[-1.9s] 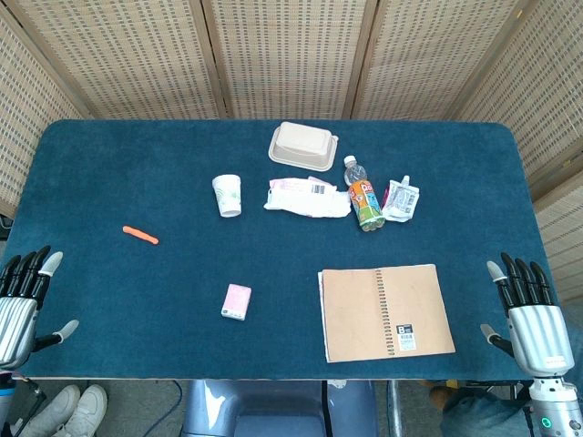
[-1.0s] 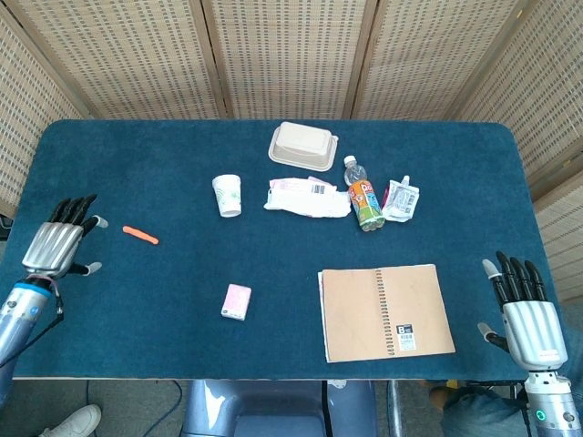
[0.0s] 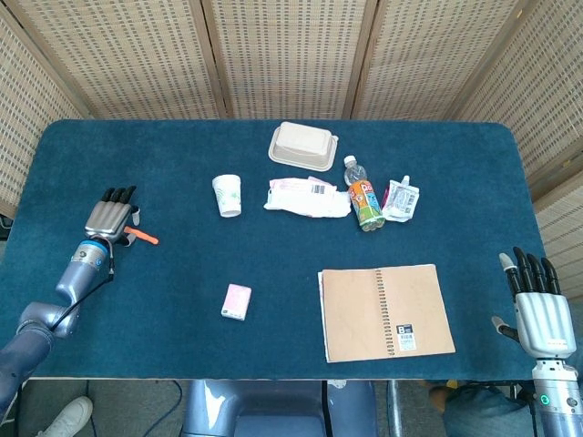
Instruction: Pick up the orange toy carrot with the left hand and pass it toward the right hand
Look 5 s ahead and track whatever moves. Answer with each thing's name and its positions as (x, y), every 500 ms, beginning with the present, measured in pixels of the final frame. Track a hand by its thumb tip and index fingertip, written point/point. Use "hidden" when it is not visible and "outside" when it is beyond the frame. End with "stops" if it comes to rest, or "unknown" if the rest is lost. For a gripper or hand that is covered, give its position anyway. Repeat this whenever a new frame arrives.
orange carrot-like putty stick: (140, 235) (139, 235) (140, 235) (141, 235) (142, 235) (140, 231) (177, 230) (254, 249) (310, 258) (333, 261) (343, 267)
left robot hand: (134, 235)/(137, 224) (129, 235)/(131, 226) (132, 234)/(134, 227) (133, 235)/(134, 228) (133, 235)/(135, 229) (130, 230)/(132, 225) (169, 230)/(171, 225) (249, 247)/(253, 242) (303, 258)/(308, 253) (325, 262)/(329, 257) (335, 268)/(339, 261)
right robot hand: (494, 318)/(501, 254) (494, 318)/(501, 254) (495, 318)/(502, 255) (494, 318)/(501, 255) (493, 318)/(501, 255) (492, 319)/(500, 256) (491, 317)/(499, 252) (461, 288)/(459, 236) (400, 280)/(391, 241) (364, 280)/(353, 250) (350, 276)/(343, 258)

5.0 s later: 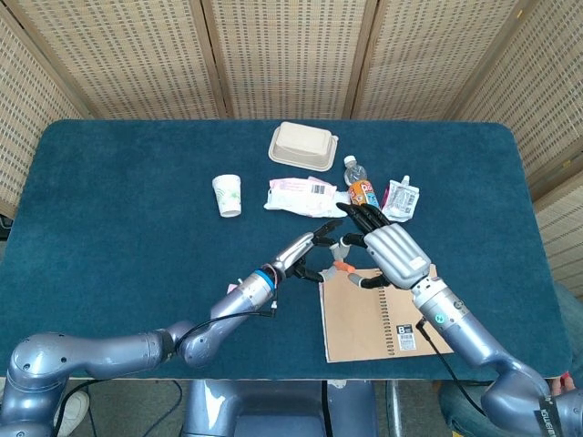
right robot hand: (350, 276)/(343, 258) (348, 276)/(342, 260) (348, 271)/(344, 260) (349, 270)/(344, 261) (352, 268)/(345, 260) (355, 265)/(347, 258) (357, 262)/(347, 253) (360, 259)/(349, 248) (363, 258)/(351, 247) (361, 259)/(353, 251) (361, 256)/(356, 252)

